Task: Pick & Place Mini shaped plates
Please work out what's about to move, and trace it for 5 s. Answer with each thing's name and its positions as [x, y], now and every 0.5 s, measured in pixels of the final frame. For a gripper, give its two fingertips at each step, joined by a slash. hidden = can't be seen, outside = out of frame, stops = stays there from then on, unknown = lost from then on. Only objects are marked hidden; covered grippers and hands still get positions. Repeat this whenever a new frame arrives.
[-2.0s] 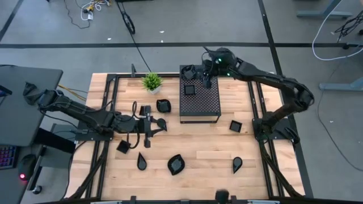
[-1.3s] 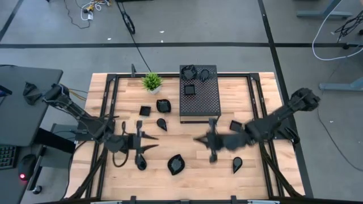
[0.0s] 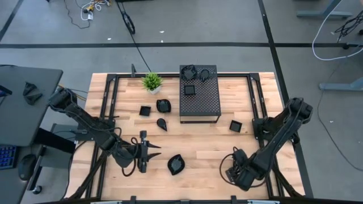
black teardrop-shaped plate: hidden hidden hidden hidden hidden hidden [223, 149] [208, 104] [203, 79] [204, 70] [200, 73]
robot's right gripper: [232, 174]/[244, 168] [231, 169]/[244, 167] [238, 168]/[250, 163] [239, 169]/[249, 162] [239, 169]/[247, 163] [238, 169]/[243, 165] [222, 160]/[227, 157] [207, 112]/[212, 110] [198, 82]/[202, 82] [201, 76]/[206, 77] [200, 78]/[205, 79]

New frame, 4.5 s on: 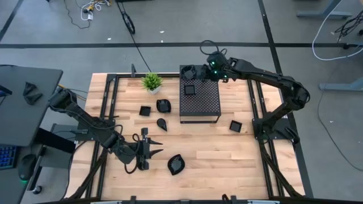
robot's right gripper: [201, 76]/[206, 77] [200, 78]/[205, 79] [200, 78]/[206, 80] [200, 75]/[207, 77] [202, 76]/[208, 75] [202, 74]/[205, 73] [202, 78]/[202, 77] [199, 76]/[199, 76] [198, 74]/[198, 74] [201, 74]/[201, 73] [212, 71]/[212, 70]

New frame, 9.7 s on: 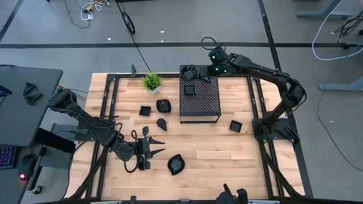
robot's right gripper: [207, 72]/[208, 72] [204, 71]/[208, 70] [205, 71]/[206, 71] [205, 73]/[206, 73] [203, 76]/[205, 75] [214, 99]/[214, 98] [227, 137]/[227, 136] [233, 133]/[235, 129] [232, 133]/[233, 129] [234, 131]/[235, 129] [237, 129]/[237, 129]

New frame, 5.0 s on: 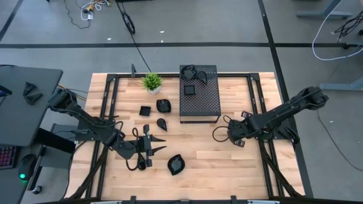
robot's right gripper: [237, 129]/[237, 129] [228, 119]/[228, 119] [190, 98]/[190, 98] [189, 94]/[189, 94] [190, 93]/[191, 93] [191, 93]/[191, 92] [191, 94]/[191, 91] [190, 97]/[190, 94] [189, 95]/[189, 95] [188, 96]/[188, 96] [188, 93]/[188, 93]

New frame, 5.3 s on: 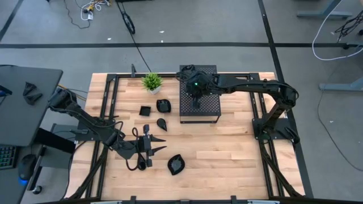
black square plate: [191, 90] [190, 99] [189, 87] [189, 87] [189, 88] stops
robot's left gripper: [166, 141]/[167, 146] [166, 141]/[167, 146] [167, 140]/[167, 145] [167, 140]/[167, 145] [167, 140]/[167, 145] [167, 140]/[167, 145] [167, 140]/[167, 145] [166, 144]/[166, 149] [162, 154]/[162, 159] [159, 158]/[159, 161] [162, 151]/[163, 154]
robot's right gripper: [188, 92]/[188, 92] [185, 104]/[185, 104] [187, 85]/[187, 85] [188, 85]/[188, 84] [187, 87]/[187, 87] [187, 92]/[187, 92] [185, 92]/[185, 92] [189, 94]/[189, 94] [184, 152]/[184, 152] [187, 171]/[187, 170] [185, 172]/[180, 167]

